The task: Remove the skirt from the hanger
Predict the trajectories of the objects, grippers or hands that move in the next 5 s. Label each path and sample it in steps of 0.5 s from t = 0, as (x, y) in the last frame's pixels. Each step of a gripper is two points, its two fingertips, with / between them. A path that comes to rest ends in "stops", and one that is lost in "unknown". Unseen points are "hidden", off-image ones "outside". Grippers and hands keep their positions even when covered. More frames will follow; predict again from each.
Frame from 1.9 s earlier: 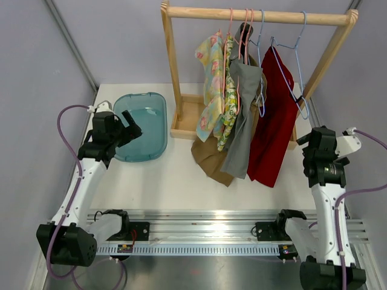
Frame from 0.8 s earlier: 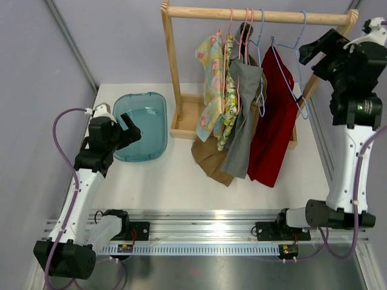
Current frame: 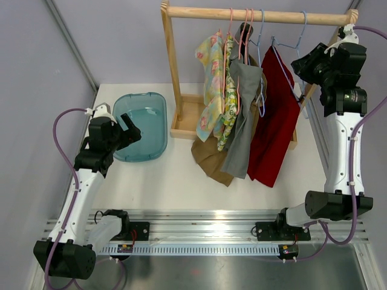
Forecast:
red skirt: (275, 124) (276, 118) (278, 137) (276, 155) (277, 158) (275, 159) (272, 167) (268, 190) (263, 186) (240, 178) (182, 168)
grey skirt: (242, 103) (241, 103) (241, 103) (241, 103) (241, 103) (241, 103) (241, 103) (241, 103) (241, 103) (236, 97) (236, 99)
blue wire hanger: (293, 68) (302, 58) (306, 88) (310, 115) (309, 120) (308, 120) (305, 123) (305, 125) (309, 138) (287, 172) (281, 193)
robot's left gripper: (120, 139)/(139, 130) (128, 112)/(152, 108) (223, 113)/(246, 134) (265, 150)/(283, 173) (277, 158)/(294, 184) (288, 164)/(294, 173) (285, 175)/(285, 176) (290, 205)/(290, 205) (271, 213)/(272, 214) (217, 162)/(217, 162) (127, 108)/(127, 109)
robot's right gripper: (293, 64)/(297, 66) (300, 55)/(300, 55) (300, 88)/(300, 88) (308, 112)/(308, 112) (304, 112)/(304, 112) (303, 113)/(303, 113) (299, 116)/(299, 116) (307, 114)/(307, 114) (316, 115)/(316, 115) (285, 166)/(285, 166) (279, 223)/(279, 223)

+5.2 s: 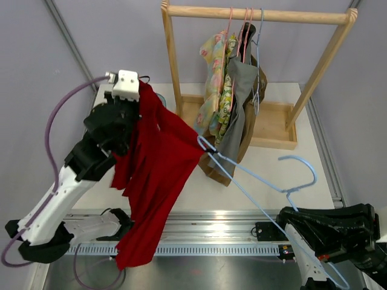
red skirt: (154, 163) (133, 100) (142, 120) stops
brown skirt: (231, 133) (230, 133) (230, 133) (230, 133) (230, 133) (230, 133) (230, 133) (230, 133) (230, 132) (235, 129) (253, 123)
blue wire hanger: (278, 202) (294, 185) (321, 164) (319, 106) (308, 66) (301, 61) (298, 56) (301, 59) (299, 61) stops
blue wire hanger: (256, 66) (259, 66) (259, 66) (259, 66) (259, 66) (259, 66) (259, 66) (259, 66) (260, 65) (262, 61) (277, 64)
robot's left gripper: (128, 90)/(129, 90) (101, 42)/(101, 42) (118, 92)/(129, 91) (108, 109)/(131, 103) (116, 145)/(138, 140) (116, 144)/(139, 140) (116, 144)/(139, 140) (116, 145)/(139, 140) (117, 145)/(139, 140) (117, 145)/(139, 140) (121, 142)/(144, 139)
robot's right gripper: (286, 205)/(286, 205) (291, 177)/(291, 177) (322, 160)/(322, 160) (316, 93)/(316, 93) (305, 52)/(305, 52) (295, 58)/(315, 72) (279, 40)/(298, 48) (250, 52)/(265, 57) (257, 54)/(260, 55) (261, 50)/(261, 50) (278, 54)/(278, 54)

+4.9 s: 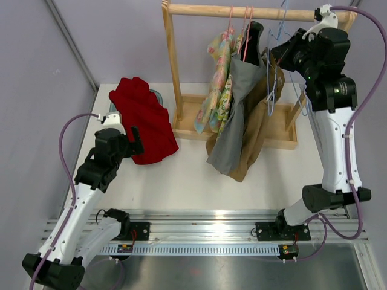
brown skirt: (250, 121) (265, 138) (267, 156) (268, 158) (268, 163) (263, 175) (257, 185) (213, 171) (146, 135) (131, 91) (142, 114)
grey skirt: (238, 100) (237, 96) (238, 91) (240, 90) (242, 90) (243, 89) (244, 88) (243, 89) (240, 91) stops
lemon-print skirt: (227, 89) (223, 86) (221, 85) (223, 85) (226, 87) (228, 87) (229, 87) (227, 87) (223, 86) stops
blue wire hanger: (274, 60) (295, 89) (296, 113) (297, 118) (298, 122) (302, 131) (307, 143) (299, 162) (285, 185) (289, 181) (301, 137)
robot's left gripper: (118, 144)/(141, 140) (169, 108)/(195, 118) (252, 157)/(269, 181) (270, 162)/(285, 184) (282, 178)/(283, 178) (298, 226)/(298, 227) (265, 211)/(265, 211) (185, 114)/(186, 115) (114, 57)/(114, 57) (101, 32)/(101, 32) (116, 100)/(139, 96)
robot's right gripper: (275, 50)/(275, 50) (297, 79)/(297, 79) (296, 101)/(296, 101) (295, 105)/(295, 105) (298, 108)/(298, 108) (308, 103)/(308, 103) (313, 105)/(313, 105) (305, 170)/(305, 170) (290, 176)/(290, 176) (294, 174)/(294, 174) (301, 120)/(301, 120)

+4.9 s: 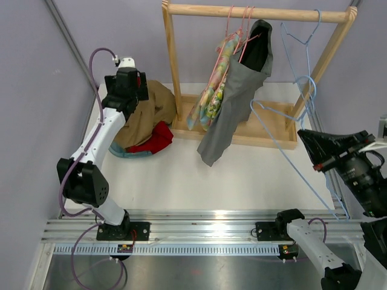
grey skirt: (238, 91) (241, 91) (245, 91) (246, 90) (247, 88) (246, 89) (246, 88) (247, 88) (252, 87) (259, 92) (267, 107)
lemon-print skirt: (221, 84) (224, 86) (229, 88) (230, 88) (231, 88) (229, 88) (229, 88) (231, 88) (237, 88) stops
blue wire hanger: (301, 61) (300, 62) (300, 62) (299, 59) (298, 55) (288, 59) (291, 57) (293, 57) (293, 57) (295, 57) (297, 57)
blue wire hanger: (302, 145) (299, 93) (297, 65) (296, 57) (294, 54) (285, 58) (287, 56) (289, 56) (289, 56) (291, 56) (294, 56)
pink wire hanger: (242, 60) (244, 60) (246, 60) (247, 60) (247, 59) (247, 59) (247, 59) (248, 58) (254, 56) (264, 60) (277, 77)
pink wire hanger: (232, 59) (235, 59) (238, 60) (239, 60) (239, 59) (238, 59) (238, 59) (239, 59) (243, 59) stops
robot's left gripper: (116, 94)/(139, 91) (114, 135)/(137, 130) (121, 152)/(143, 149) (121, 152)/(144, 149) (122, 152)/(144, 149) (122, 152)/(145, 149) (122, 151)/(145, 149) (123, 151)/(145, 149) (123, 151)/(146, 149) (122, 150)/(145, 147) (151, 130)/(175, 136)
robot's right gripper: (301, 128)/(301, 128) (300, 71)/(300, 71) (302, 48)/(302, 48) (294, 50)/(294, 50) (282, 52)/(308, 59) (259, 39)/(278, 43) (244, 42)/(260, 45) (245, 46)/(249, 47) (250, 43)/(251, 43) (262, 41)/(263, 41) (275, 68)/(276, 68)

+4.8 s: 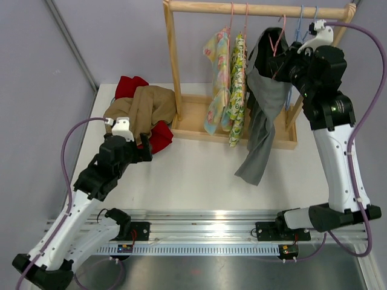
grey skirt: (265, 101) (271, 119) (277, 136) (280, 138) (281, 135) (255, 154) (237, 155) (178, 161) (141, 107) (148, 115) (147, 115)
pink wire hanger: (275, 72) (283, 87) (290, 102) (293, 104) (293, 100) (294, 107) (303, 131) (324, 162) (309, 153) (304, 144) (290, 87)
pink wire hanger: (244, 59) (242, 59) (241, 59) (241, 59) (242, 59) (240, 59) (239, 59) (237, 59) (235, 59) (236, 59) (239, 59)
robot's left gripper: (128, 145)/(151, 145) (228, 139)/(251, 158) (267, 165)/(287, 190) (285, 174)/(288, 177) (287, 196)/(287, 196) (259, 235)/(259, 235) (240, 185)/(240, 185) (152, 108)/(152, 108) (113, 18)/(113, 18) (105, 67)/(127, 64) (110, 106)/(135, 102)
robot's right gripper: (271, 60)/(271, 60) (284, 80)/(285, 80) (285, 89)/(286, 89) (288, 91)/(289, 91) (288, 87)/(289, 87) (287, 87)/(288, 87) (302, 117)/(303, 117) (332, 144)/(333, 144) (309, 131)/(310, 131) (306, 130)/(307, 130) (294, 79)/(295, 79)

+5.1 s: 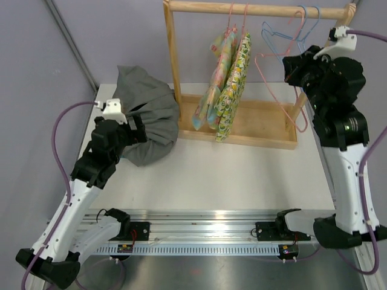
lemon-print skirt: (234, 88) (238, 89) (236, 88) (241, 88) (243, 88) (245, 84) (253, 80) (264, 98) (270, 109) (269, 112) (268, 116)
pink wire hanger: (286, 71) (279, 50) (282, 58) (275, 57) (273, 58) (277, 57) (281, 57) (282, 57) (282, 56) (281, 54) (282, 53)
pink wire hanger: (239, 59) (244, 59) (243, 59) (246, 59) (248, 58) (252, 56) (266, 55) (281, 74) (288, 84) (289, 89) (290, 94)
robot's left gripper: (120, 127)/(144, 125) (129, 143)/(152, 143) (129, 143)/(152, 142) (129, 143)/(152, 142) (129, 143)/(152, 142) (128, 143)/(151, 142) (159, 114)/(183, 121) (242, 136)/(258, 152) (253, 142)/(265, 154) (265, 137)/(272, 143) (261, 133)/(261, 133)
robot's right gripper: (287, 59)/(287, 59) (281, 32)/(282, 32) (274, 47)/(298, 53) (253, 37)/(277, 38) (243, 58)/(254, 59) (249, 58)/(249, 58) (266, 55)/(266, 55) (278, 81)/(278, 81) (287, 90)/(287, 90) (287, 95)/(287, 95) (284, 100)/(284, 100)

